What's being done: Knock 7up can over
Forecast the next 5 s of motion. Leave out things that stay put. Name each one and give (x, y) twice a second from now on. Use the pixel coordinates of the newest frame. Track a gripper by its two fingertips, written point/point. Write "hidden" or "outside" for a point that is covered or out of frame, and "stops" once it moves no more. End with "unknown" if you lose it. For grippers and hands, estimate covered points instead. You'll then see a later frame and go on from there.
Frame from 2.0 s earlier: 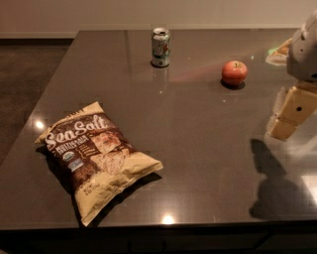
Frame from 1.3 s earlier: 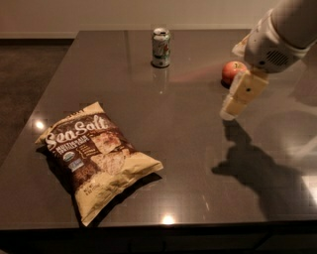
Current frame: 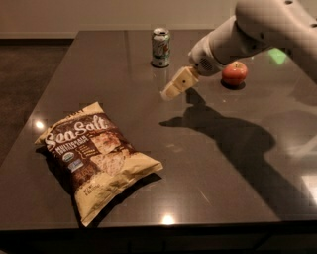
robot gripper with yellow fingers: (164, 96)/(191, 56) (156, 88)/(187, 53) (149, 79)/(182, 51) (151, 77)/(187, 51) (151, 73)/(187, 49) (149, 68)/(185, 46) (147, 66)/(184, 46) (144, 63)/(182, 46) (144, 60)/(182, 46) (143, 59)/(183, 46) (142, 58)/(183, 46)

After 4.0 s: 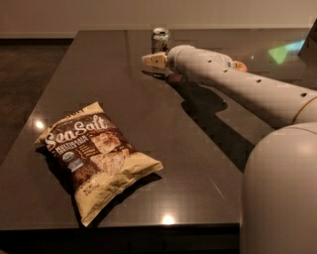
7up soda can: (160, 48) (160, 48) (160, 48) (160, 48) (162, 47) (163, 44) (161, 38) (161, 33) (161, 33) (165, 33) (169, 33)
robot gripper with yellow fingers: (144, 60)/(182, 46) (143, 59)/(183, 46) (142, 58)/(183, 46) (142, 58)/(184, 46) (147, 56)/(178, 47) (152, 51)/(172, 45) (151, 46)/(171, 39) (150, 44)/(171, 35) (151, 46)/(171, 35) (157, 48)/(176, 34) (160, 49)/(180, 32)

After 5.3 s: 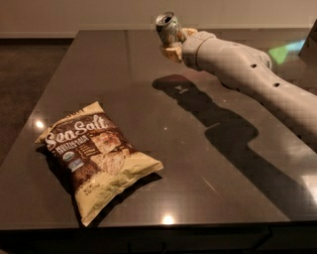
7up soda can: (170, 33) (173, 30) (176, 28) (179, 26) (179, 25) (181, 23) (187, 19) (187, 26) (187, 33) (189, 37) (189, 37)
robot gripper with yellow fingers: (162, 50)/(182, 32) (165, 49)/(184, 28) (170, 46)/(187, 22) (175, 44)/(189, 15) (176, 44)/(187, 12) (177, 42)/(188, 10) (186, 39)/(192, 3) (192, 41)/(189, 6) (198, 43)/(186, 9) (199, 39)/(183, 18) (199, 32)/(179, 23)

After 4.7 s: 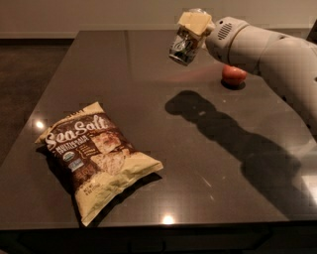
7up soda can: (189, 37) (189, 38) (187, 41) (184, 46) (181, 51) (178, 60) (179, 66) (180, 70) (181, 72) (176, 77) (170, 81)
robot gripper with yellow fingers: (199, 35)/(181, 20) (199, 30)/(177, 24) (196, 32)/(174, 31) (191, 36)/(170, 38) (186, 40)/(166, 45) (183, 48)/(162, 55) (185, 54)/(163, 62) (189, 58)/(166, 64) (190, 61)/(167, 64) (193, 63)/(158, 68) (196, 66)/(149, 73)

